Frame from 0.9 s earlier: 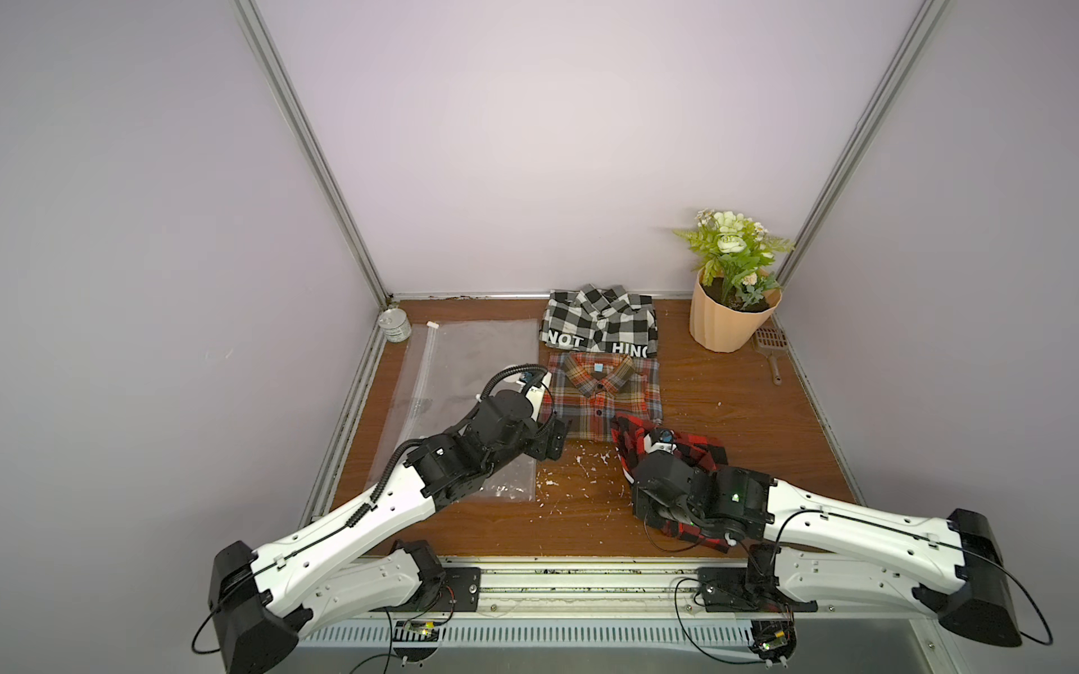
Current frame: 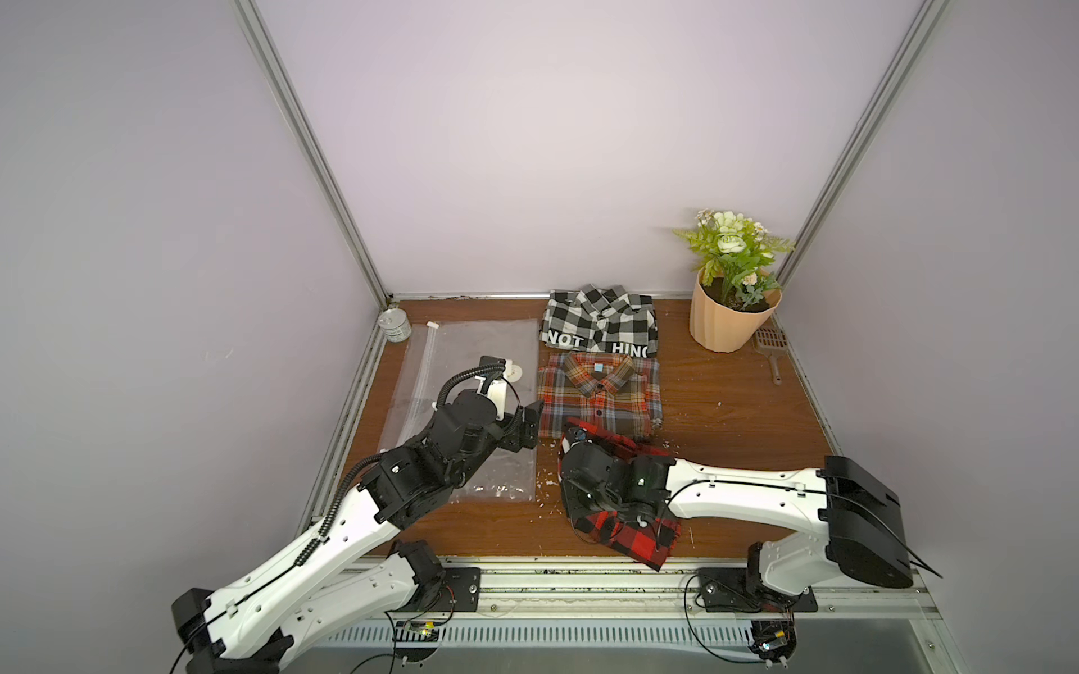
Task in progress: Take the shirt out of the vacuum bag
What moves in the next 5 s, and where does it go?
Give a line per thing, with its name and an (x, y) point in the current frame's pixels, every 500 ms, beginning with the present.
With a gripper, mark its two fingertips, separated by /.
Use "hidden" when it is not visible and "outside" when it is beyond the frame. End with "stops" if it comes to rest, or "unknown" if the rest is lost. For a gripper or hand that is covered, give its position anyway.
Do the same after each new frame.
red and black plaid shirt: (620, 492) (598, 494) (593, 494) (595, 493) stops
robot's left gripper: (499, 391)/(542, 402) (480, 384)/(527, 393) (507, 397)/(550, 411) (521, 400)/(563, 417) (522, 398)/(565, 415) (522, 401)/(565, 417) (524, 397)/(566, 413) (484, 379)/(530, 387) (465, 376)/(511, 379) (428, 373)/(472, 366) (404, 400)/(447, 392)
robot's right gripper: (564, 497)/(567, 496) (523, 507)/(559, 490) (595, 517)/(627, 515) (616, 514)/(651, 517) (626, 501)/(663, 501) (623, 477)/(666, 477) (681, 465)/(704, 474) (663, 461)/(677, 466) (654, 450)/(668, 454) (691, 403)/(729, 421) (714, 385)/(753, 397)

